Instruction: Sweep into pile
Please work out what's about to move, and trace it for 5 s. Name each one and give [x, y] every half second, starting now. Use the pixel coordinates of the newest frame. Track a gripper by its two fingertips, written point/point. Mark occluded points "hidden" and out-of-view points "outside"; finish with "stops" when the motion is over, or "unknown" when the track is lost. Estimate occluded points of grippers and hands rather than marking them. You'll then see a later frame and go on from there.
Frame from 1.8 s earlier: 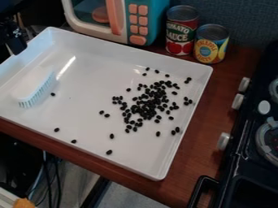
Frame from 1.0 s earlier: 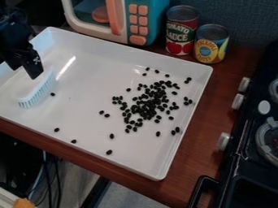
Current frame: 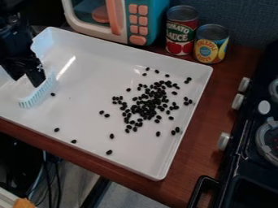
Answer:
white and blue scrub brush: [34, 87] [33, 86] [33, 86] [34, 87] [36, 87] [38, 87] [38, 88] [36, 87] [42, 89] [59, 94] [88, 96]
black robot gripper: [17, 79]/[40, 84] [19, 81]/[34, 85] [18, 85]/[34, 88] [15, 87]/[37, 90] [19, 85]/[33, 87] [19, 87]/[36, 90] [18, 90]/[43, 96] [19, 90]/[43, 96] [27, 93]/[51, 99] [45, 101]/[70, 105] [75, 104]/[102, 106]

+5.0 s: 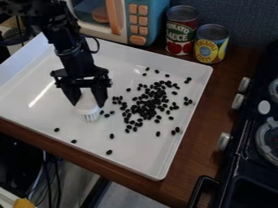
white and blue scrub brush: [88, 96] [105, 94] [118, 92] [128, 88] [131, 82] [89, 76] [53, 86] [46, 98] [56, 107] [69, 106] [78, 105]
black robot gripper: [75, 104]/[102, 106] [93, 104]/[119, 105] [106, 102]/[132, 102] [116, 99]/[143, 98] [119, 92]/[147, 92] [72, 82]/[98, 87] [34, 90]/[58, 100] [26, 101]/[50, 111] [36, 112]/[61, 121] [51, 113]/[78, 119] [63, 113]/[91, 116]

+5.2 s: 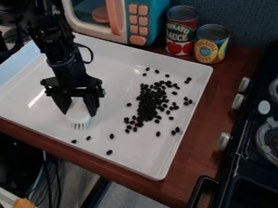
white and blue scrub brush: [80, 104] [104, 107] [120, 97] [113, 70] [100, 60] [112, 64] [125, 68] [134, 71] [137, 74] [139, 76] [115, 69]
white plastic tray: [101, 96] [107, 97] [108, 97] stops
black beans: [152, 104] [159, 104] [161, 104] stops
black robot gripper: [65, 113]/[93, 115] [91, 118]/[119, 118] [108, 109]/[136, 109] [96, 76]/[121, 84] [80, 60]/[102, 72] [93, 63]/[113, 75] [106, 65]/[124, 78] [115, 67]/[132, 81] [118, 70]/[134, 86] [118, 72]/[133, 88] [94, 68]/[113, 82]

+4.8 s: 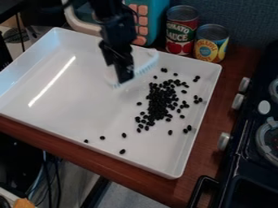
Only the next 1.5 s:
white and blue scrub brush: [132, 68] [90, 71] [76, 98] [81, 115]
black robot gripper: [109, 65]/[126, 81] [71, 72]/[94, 84] [60, 108]/[91, 109] [65, 127]/[97, 125]

